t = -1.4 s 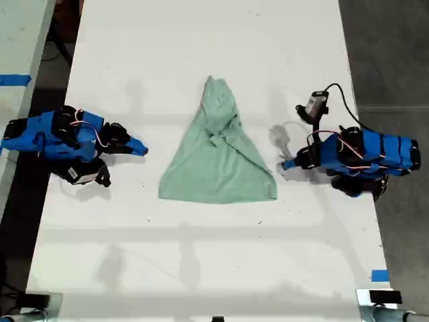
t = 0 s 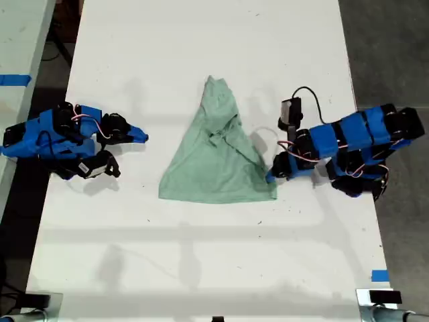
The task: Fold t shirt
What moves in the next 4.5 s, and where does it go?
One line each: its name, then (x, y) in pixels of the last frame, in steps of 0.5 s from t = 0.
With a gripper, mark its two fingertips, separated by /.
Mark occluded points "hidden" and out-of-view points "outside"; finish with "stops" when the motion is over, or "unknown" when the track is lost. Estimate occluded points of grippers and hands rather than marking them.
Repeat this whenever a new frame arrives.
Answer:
robot's right gripper: (285, 177)/(272, 177) (280, 181)/(269, 180) (282, 178)/(282, 178) (254, 175)/(253, 175) (225, 183)/(223, 184) (230, 176)/(218, 180) (273, 169)/(267, 169) (285, 177)/(284, 177) (284, 170)/(283, 170) (284, 170)/(283, 170)

